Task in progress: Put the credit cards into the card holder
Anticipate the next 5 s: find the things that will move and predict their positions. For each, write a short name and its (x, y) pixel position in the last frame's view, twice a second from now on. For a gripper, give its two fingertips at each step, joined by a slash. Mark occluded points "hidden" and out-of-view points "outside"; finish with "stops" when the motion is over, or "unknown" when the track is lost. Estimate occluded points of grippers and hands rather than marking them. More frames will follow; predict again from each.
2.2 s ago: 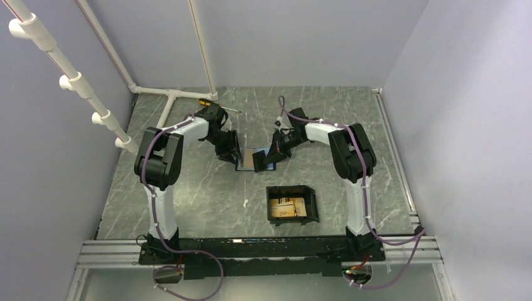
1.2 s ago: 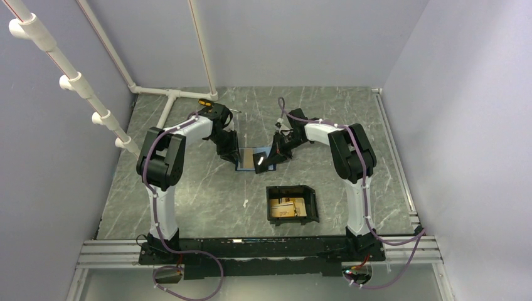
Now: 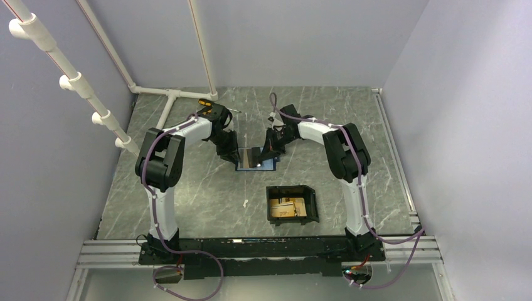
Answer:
robot's left gripper: (236, 163)/(240, 162) (236, 163)/(239, 162) (236, 163)/(238, 162) (236, 163)/(237, 163) (236, 164)/(237, 163) (223, 168)/(234, 164) (236, 176)/(252, 173) (236, 183)/(251, 179) stops
robot's right gripper: (260, 160)/(260, 160) (255, 159)/(256, 160) (252, 160)/(254, 160) (253, 158)/(257, 160) (248, 156)/(251, 157) (265, 155)/(281, 153) (274, 199)/(297, 195) (272, 204)/(293, 201) (285, 196)/(285, 196) (276, 201)/(292, 195) (274, 205)/(296, 198)

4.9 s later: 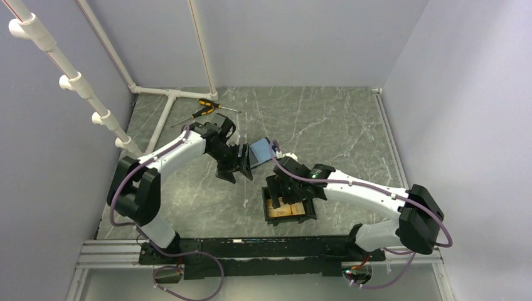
gold card with black stripe: (280, 210) (281, 210) (278, 211) (277, 211) (271, 209) (265, 208) (263, 200) (265, 199) hidden hidden (266, 190)
black plastic tray: (288, 205) (288, 204) (286, 204) (286, 205) (281, 205) (275, 205) stops
pile of gold cards: (288, 207) (288, 207) (286, 208) (285, 208) (281, 207) (276, 207) stops
robot's left gripper: (236, 182)/(252, 178) (236, 184)/(252, 181) (236, 190)/(252, 184) (243, 196)/(258, 191) (245, 197)/(260, 193) (248, 197)/(263, 194) (242, 192)/(258, 190) (245, 179)/(261, 186) (255, 189)/(269, 203) (264, 194)/(274, 207) (267, 197)/(267, 197)
robot's right gripper: (274, 204)/(296, 198) (272, 213)/(293, 207) (274, 209)/(287, 207) (279, 210)/(294, 211) (272, 206)/(279, 207) (270, 204)/(274, 205) (270, 199)/(270, 199) (272, 196)/(272, 196) (279, 193)/(279, 194) (281, 191)/(281, 191) (282, 183)/(286, 189)

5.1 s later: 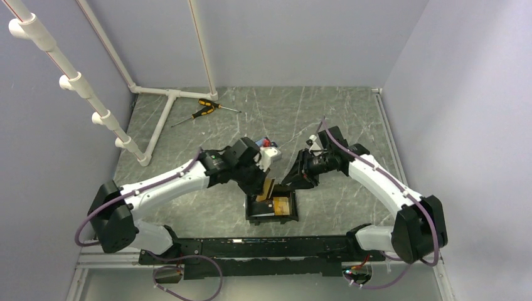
robot's right gripper: (282, 183)/(287, 187) (278, 187)/(285, 193) (275, 197)/(282, 202) (277, 199)/(280, 203) (277, 201)/(279, 203) (277, 200)/(279, 202) (282, 184)/(286, 189) (282, 179)/(283, 182) (282, 184)/(284, 187) stops

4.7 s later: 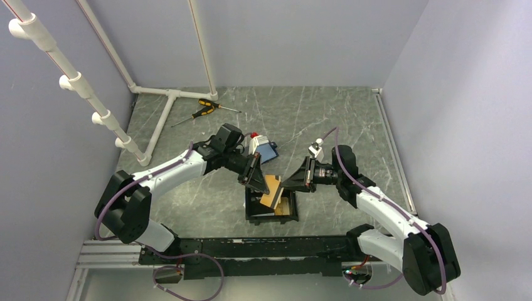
gold card with black stripe: (272, 192) (271, 195) (270, 188) (269, 178) (267, 171) (263, 162) (257, 154) (251, 152) stops
robot's left gripper: (269, 192)/(269, 192) (265, 193)/(266, 193) (260, 197)/(265, 196) (251, 167)/(262, 162) (261, 162)/(265, 159) (261, 165)/(262, 164) (248, 144)/(248, 144) (245, 153)/(245, 153) (251, 154)/(251, 154) stops
robot's right gripper: (282, 184)/(282, 185) (282, 188)/(282, 188) (285, 192)/(285, 192) (280, 165)/(280, 165) (275, 156)/(275, 156) (273, 149)/(273, 149) (265, 131)/(273, 135) (268, 136)/(280, 138) (273, 144)/(276, 145) (276, 150)/(276, 150) (275, 150)/(275, 150)

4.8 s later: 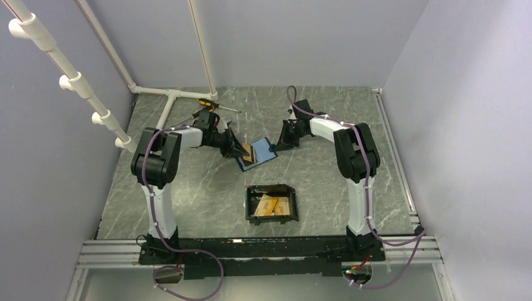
blue card holder: (257, 155) (257, 155) (257, 155) (256, 154) (254, 153) (253, 151) (252, 151) (252, 151) (250, 151) (243, 151) (237, 152)
black credit card: (248, 156) (248, 156) (248, 156) (246, 155) (245, 153) (244, 151) (243, 151) (243, 151) (240, 151) (233, 151) (228, 152)
gold card with black stripe: (249, 154) (249, 154) (249, 155) (249, 153) (249, 151) (249, 149) (248, 149) (248, 149) (246, 149) (240, 150) (235, 151)
robot's left gripper: (249, 155)/(249, 155) (249, 155)/(249, 155) (248, 157)/(248, 157) (248, 158)/(248, 158) (249, 155)/(249, 155) (250, 151)/(250, 151) (251, 152)/(251, 152) (249, 151)/(249, 151) (250, 152)/(252, 150) (240, 154)/(251, 147) (234, 154)/(252, 146)
robot's right gripper: (275, 150)/(275, 150) (275, 150)/(275, 150) (275, 150)/(275, 150) (275, 150)/(275, 150) (274, 150)/(275, 150) (273, 151)/(273, 151) (273, 152)/(273, 152) (272, 152)/(272, 152) (272, 152)/(272, 152) (271, 153)/(271, 153) (266, 144)/(268, 144)

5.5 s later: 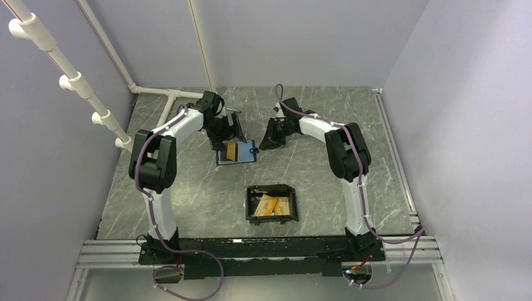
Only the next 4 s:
blue card holder: (236, 152) (236, 152) (236, 152) (236, 152) (236, 152) (236, 151) (230, 152) (226, 152) (221, 153)
black credit card: (227, 152) (227, 152) (227, 152) (227, 152) (227, 152) (226, 151) (220, 152) (216, 152) (211, 154)
gold card with black stripe: (233, 150) (233, 150) (233, 150) (233, 150) (233, 150) (232, 151) (226, 150) (222, 150) (217, 152)
robot's left gripper: (228, 150)/(246, 142) (231, 149)/(240, 144) (231, 151)/(234, 149) (233, 149)/(233, 149) (234, 150)/(234, 150) (235, 149)/(236, 149) (226, 150)/(235, 144) stops

